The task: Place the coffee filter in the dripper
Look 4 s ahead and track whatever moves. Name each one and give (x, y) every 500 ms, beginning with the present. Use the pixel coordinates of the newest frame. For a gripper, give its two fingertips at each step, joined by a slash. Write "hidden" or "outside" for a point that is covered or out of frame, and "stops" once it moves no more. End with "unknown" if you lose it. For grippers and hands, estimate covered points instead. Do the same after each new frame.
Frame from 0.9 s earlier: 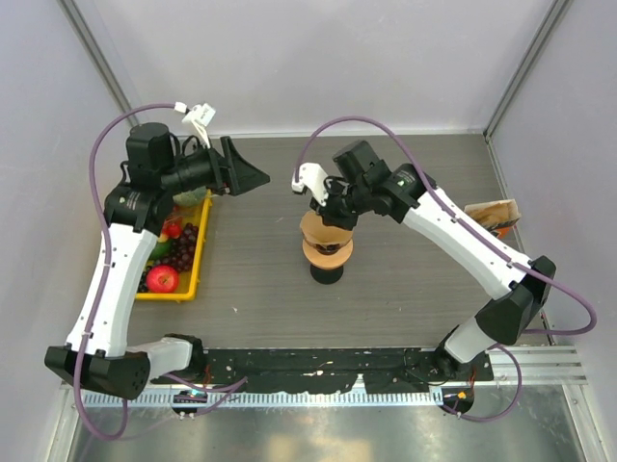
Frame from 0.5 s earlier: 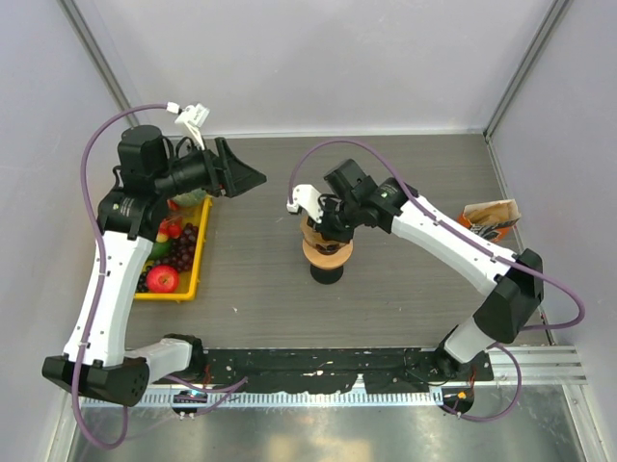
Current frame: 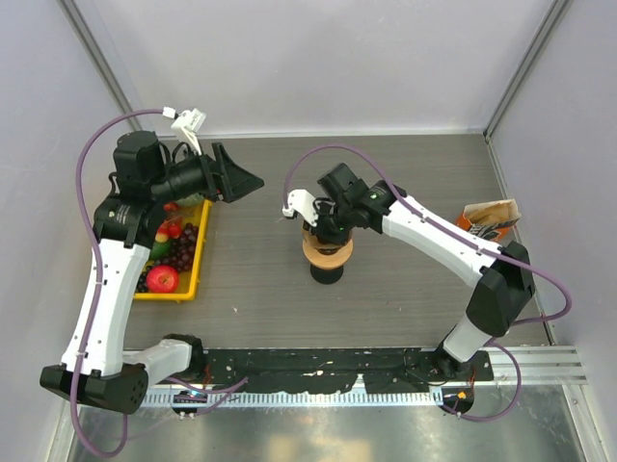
robot's left gripper: (245, 176)/(262, 179) (244, 177)/(262, 180) (244, 178)/(262, 181) (243, 177)/(260, 180) (244, 177)/(261, 179) (258, 194)/(261, 194) (278, 198)/(280, 199) (231, 195)/(257, 204) (190, 216)/(224, 223)
robot's right gripper: (321, 241)/(321, 241) (322, 250)/(323, 239) (322, 247)/(323, 241) (320, 246)/(321, 240) (318, 243)/(319, 235) (322, 232)/(323, 224) (372, 189)/(378, 182) (396, 207)/(414, 198) (401, 210)/(432, 197)

